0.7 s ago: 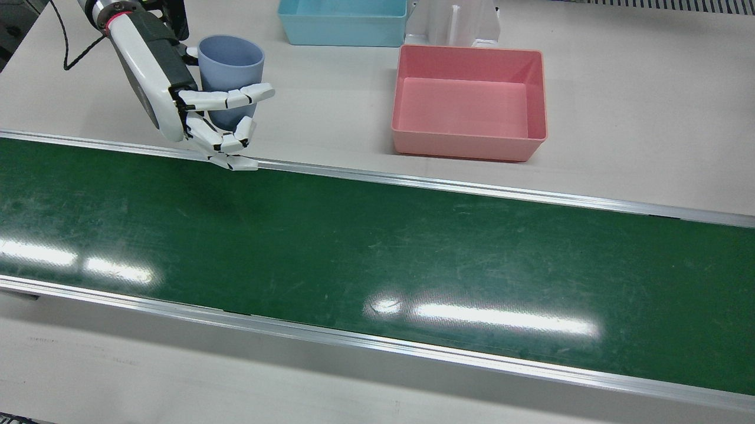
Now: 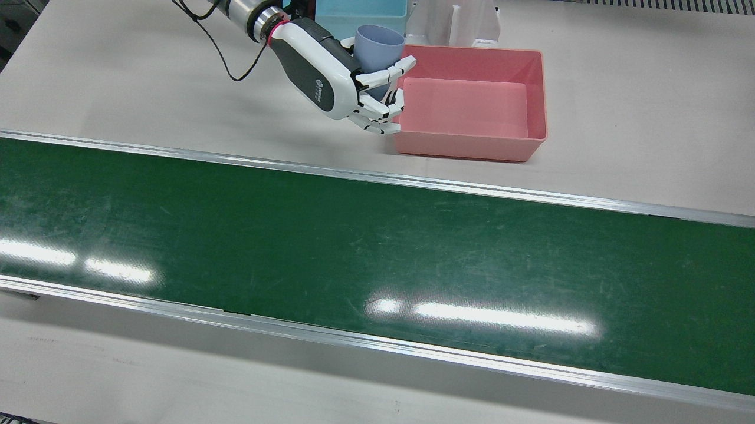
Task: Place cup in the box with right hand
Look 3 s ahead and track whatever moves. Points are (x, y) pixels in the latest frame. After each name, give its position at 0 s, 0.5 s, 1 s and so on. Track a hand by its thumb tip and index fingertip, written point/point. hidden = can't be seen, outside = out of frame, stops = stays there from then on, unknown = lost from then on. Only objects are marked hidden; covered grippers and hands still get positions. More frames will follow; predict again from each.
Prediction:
blue cup: (379, 59) (398, 72) (417, 86) (435, 94) (451, 90) (467, 87) (474, 83)
robot hand: (366, 45)/(415, 60) (385, 34)/(430, 64) (404, 22)/(446, 69) (398, 22)/(431, 79) (327, 48)/(338, 105) (256, 75)/(246, 131) (151, 119)/(92, 193)

